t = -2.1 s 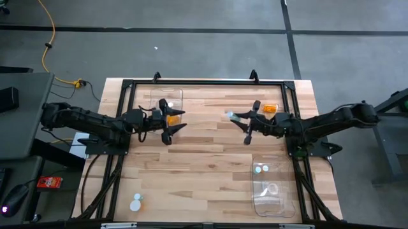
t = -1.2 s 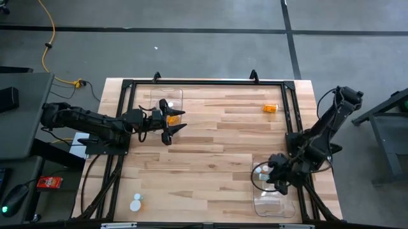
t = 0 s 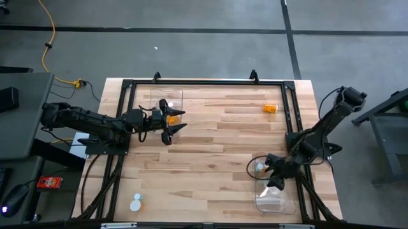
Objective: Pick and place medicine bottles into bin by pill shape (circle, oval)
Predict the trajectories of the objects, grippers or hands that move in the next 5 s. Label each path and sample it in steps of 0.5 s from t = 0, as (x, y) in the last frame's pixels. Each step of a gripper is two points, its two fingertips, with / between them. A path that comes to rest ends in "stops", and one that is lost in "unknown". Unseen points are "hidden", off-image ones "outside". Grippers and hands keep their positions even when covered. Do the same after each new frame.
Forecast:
robot's right gripper: (267, 186)/(269, 180) (253, 174)/(250, 168) (232, 126)/(234, 118) (224, 123)/(225, 115) (224, 121)/(225, 114) (236, 102)/(242, 98) (260, 98)/(267, 97) (273, 102)/(280, 102) (275, 104)/(282, 105) (267, 107)/(273, 106) (256, 106)/(262, 104)

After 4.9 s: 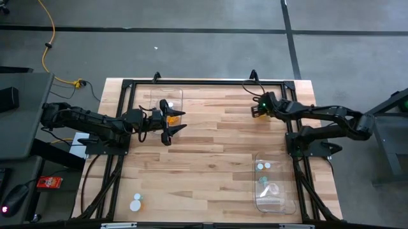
orange pill bottle with white cap: (265, 113) (263, 114) (263, 114) (263, 114) (263, 114) (265, 114) (265, 113) (259, 110) (234, 104) (214, 115) (207, 121)
robot's left gripper: (186, 114)/(187, 125) (186, 113)/(187, 125) (186, 114)/(187, 125) (186, 114)/(187, 125) (186, 115)/(187, 126) (186, 115)/(187, 126) (186, 115)/(187, 126) (186, 115)/(187, 126) (186, 116)/(187, 127) (191, 115)/(193, 126) (197, 117)/(200, 129)
robot's right gripper: (259, 107)/(265, 106) (255, 105)/(261, 102) (264, 111)/(267, 104) (269, 118)/(270, 109) (266, 120)/(263, 109) (267, 119)/(265, 108) (266, 117)/(265, 110) (263, 115)/(262, 109) (228, 107)/(229, 101) (206, 121)/(206, 114) (205, 128)/(204, 120)

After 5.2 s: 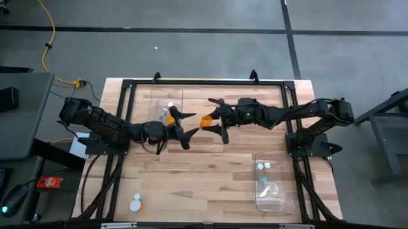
orange pill bottle with white cap: (206, 122) (206, 126) (205, 130) (205, 134) (203, 134) (204, 132) (204, 130) (198, 118) (181, 108) (168, 111) (171, 115)
robot's left gripper: (196, 115)/(200, 127) (202, 118)/(205, 133) (204, 128)/(202, 144) (203, 128)/(201, 144) (203, 130)/(201, 145) (203, 132)/(201, 143) (203, 129)/(202, 140) (201, 117)/(203, 127) (173, 101)/(177, 108) (155, 113)/(159, 120) (157, 117)/(159, 124)
robot's right gripper: (202, 128)/(202, 120) (201, 135)/(200, 125) (202, 137)/(200, 127) (202, 139)/(200, 128) (200, 139)/(198, 129) (200, 139)/(198, 129) (200, 137)/(198, 123) (209, 130)/(209, 112) (213, 128)/(214, 112) (211, 131)/(212, 116) (208, 135)/(209, 119)

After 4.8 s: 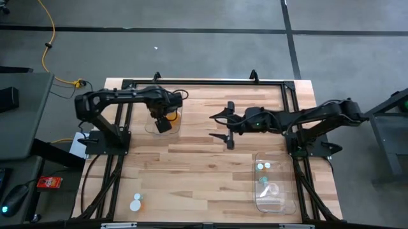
robot's left gripper: (157, 116)/(160, 123) (157, 116)/(159, 124) (156, 111)/(159, 120) (180, 93)/(184, 103) (177, 115)/(178, 126) (176, 115)/(176, 126) (179, 126)/(177, 137) (159, 161)/(159, 172) (133, 178)/(139, 186) (129, 181)/(137, 188) (131, 197)/(139, 204)
robot's right gripper: (209, 134)/(210, 118) (208, 134)/(209, 119) (208, 134)/(209, 119) (208, 134)/(209, 119) (209, 126)/(211, 111) (210, 130)/(210, 115) (210, 130)/(210, 115) (210, 130)/(210, 115) (210, 129)/(210, 114) (210, 121)/(214, 106) (211, 118)/(215, 103)

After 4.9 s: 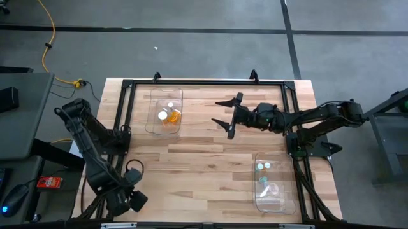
orange pill bottle with white cap: hidden hidden hidden (136, 205) (136, 205) hidden hidden hidden hidden (175, 219) (179, 219)
robot's left gripper: (131, 193)/(138, 200) (128, 203)/(136, 209) (131, 202)/(138, 209) (132, 198)/(141, 208) (132, 198)/(142, 208) (131, 199)/(142, 208) (132, 199)/(142, 208) (130, 201)/(139, 212) (131, 206)/(136, 213) (144, 205)/(146, 211) (154, 190)/(155, 196)

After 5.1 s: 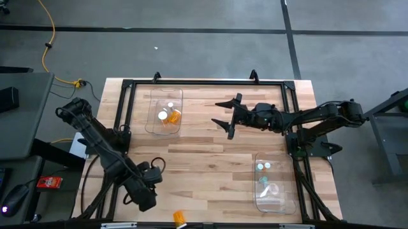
orange pill bottle with white cap: (180, 219) (180, 219) (180, 219) (180, 219) (180, 219) (180, 217) (180, 218) (180, 218) (180, 219) hidden (177, 156)
robot's left gripper: (155, 188)/(156, 195) (160, 187)/(160, 194) (180, 195)/(175, 211) (184, 198)/(171, 210) (185, 209)/(171, 216) (184, 211)/(169, 216) (185, 212)/(170, 216) (182, 214)/(173, 217) (181, 214)/(174, 217) (178, 199)/(173, 206) (181, 168)/(180, 177)

